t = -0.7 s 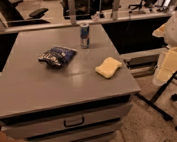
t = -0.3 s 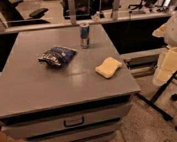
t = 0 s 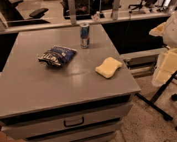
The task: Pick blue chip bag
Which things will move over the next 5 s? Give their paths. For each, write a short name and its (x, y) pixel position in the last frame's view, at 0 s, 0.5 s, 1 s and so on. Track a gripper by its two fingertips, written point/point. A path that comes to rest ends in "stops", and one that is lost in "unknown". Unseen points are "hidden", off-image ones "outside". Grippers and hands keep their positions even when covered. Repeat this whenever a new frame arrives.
blue chip bag: (57, 56) (57, 56) (57, 56) (57, 56) (57, 56) (57, 56) (57, 56) (57, 56) (56, 55) (55, 54) (54, 53)
robot gripper: (150, 33)/(155, 85) (120, 33)/(133, 88) (98, 37)/(115, 86) (85, 41)/(102, 82) (77, 35)/(95, 77) (70, 32)/(87, 72) (62, 33)/(78, 73) (55, 34)/(70, 74) (52, 42)/(61, 71) (51, 53)/(53, 66) (51, 53)/(53, 60)

